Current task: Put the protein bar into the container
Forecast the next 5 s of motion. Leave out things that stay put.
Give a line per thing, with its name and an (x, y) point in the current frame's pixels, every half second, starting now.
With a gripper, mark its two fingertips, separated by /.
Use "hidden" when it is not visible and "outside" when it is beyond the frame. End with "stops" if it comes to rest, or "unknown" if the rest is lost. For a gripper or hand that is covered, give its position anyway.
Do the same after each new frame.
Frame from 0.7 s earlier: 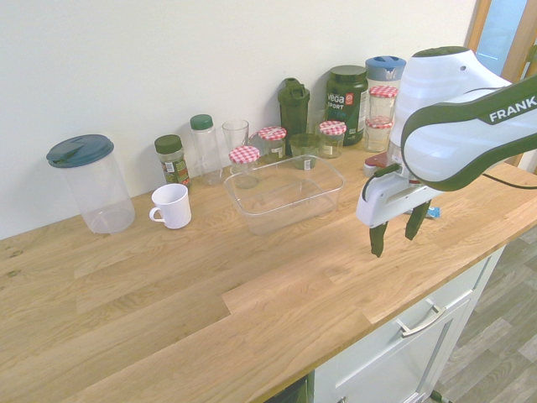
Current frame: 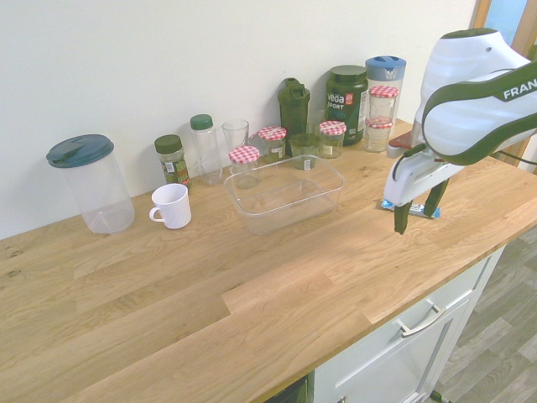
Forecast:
blue wrapped protein bar: (410, 208) (410, 208) (410, 208) (410, 208) (410, 208) (410, 208) (410, 208) (410, 208) (410, 208) (411, 207) (408, 198)
robot gripper: (400, 233)/(428, 215) (407, 210)/(427, 191) (416, 207)/(429, 187) (425, 215)/(433, 194) (429, 219)/(433, 198) (416, 217)/(422, 197) (404, 215)/(410, 195) (398, 217)/(404, 197) (399, 215)/(405, 199) (402, 211)/(406, 201) (399, 202)/(402, 194)

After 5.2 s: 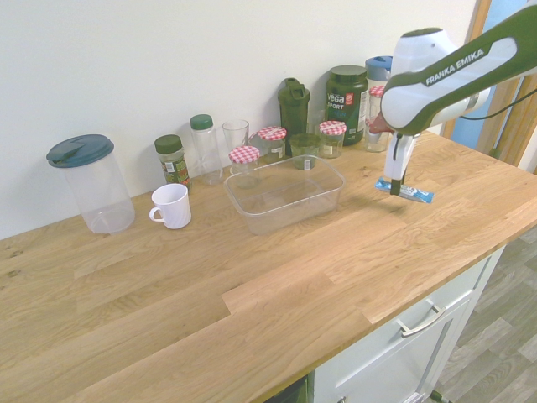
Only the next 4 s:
blue wrapped protein bar: (404, 191) (378, 161) (361, 156) (345, 153) (334, 158) (327, 169) (320, 181) (313, 179) (306, 175)
robot gripper: (394, 195)/(398, 187) (368, 164)/(372, 157) (351, 159)/(355, 153) (335, 157)/(339, 150) (324, 162)/(328, 155) (318, 174)/(322, 167) (311, 186)/(315, 179) (304, 183)/(308, 177) (297, 179)/(301, 172)

